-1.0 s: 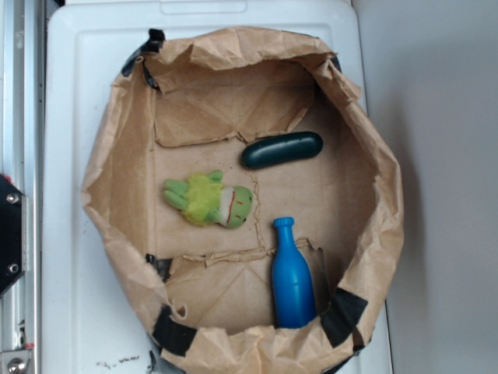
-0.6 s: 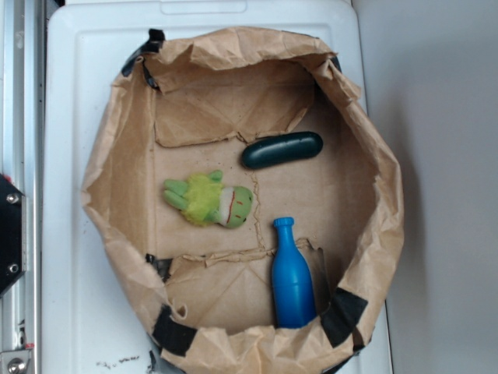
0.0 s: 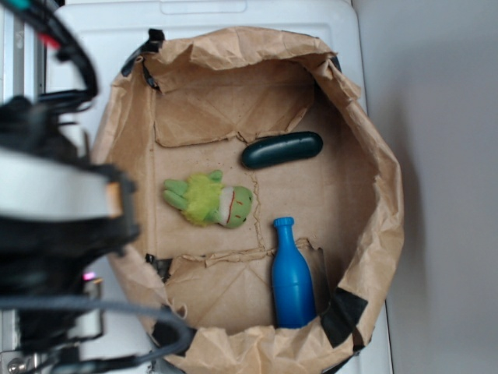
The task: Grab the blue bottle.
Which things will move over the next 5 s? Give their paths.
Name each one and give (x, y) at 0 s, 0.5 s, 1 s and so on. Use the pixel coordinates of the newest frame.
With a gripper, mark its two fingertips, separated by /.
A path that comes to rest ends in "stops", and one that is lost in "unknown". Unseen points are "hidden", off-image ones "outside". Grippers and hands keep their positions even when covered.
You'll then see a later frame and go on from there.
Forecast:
blue plastic bottle: (292, 279) (292, 279) (292, 279) (292, 279) (292, 279) (292, 283) (313, 293) (311, 292) (292, 290) (284, 280) (282, 278)
black robot gripper: (66, 300)/(97, 160) (146, 271)/(191, 133) (196, 253)/(250, 117) (203, 252)/(256, 121) (245, 248)/(296, 140) (256, 298)/(301, 205) (292, 319)/(335, 249) (290, 316)/(333, 243) (261, 304)/(313, 206) (237, 255)/(286, 138) (255, 267)/(280, 157)

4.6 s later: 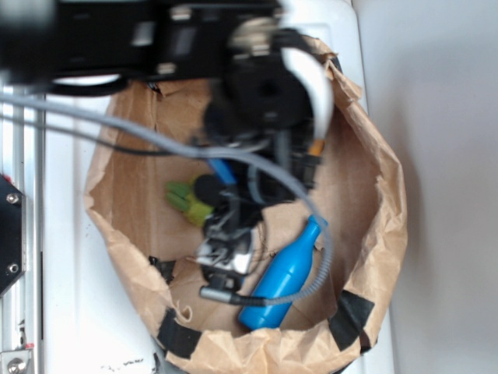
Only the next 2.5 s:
blue plastic bottle: (282, 278) (282, 278) (282, 278) (280, 282) (270, 269) (247, 233)
black robot gripper: (232, 245)/(280, 125) (261, 273)/(279, 166) (289, 300)/(279, 206) (293, 300)/(282, 238) (291, 287)/(283, 242) (279, 256)/(279, 203)

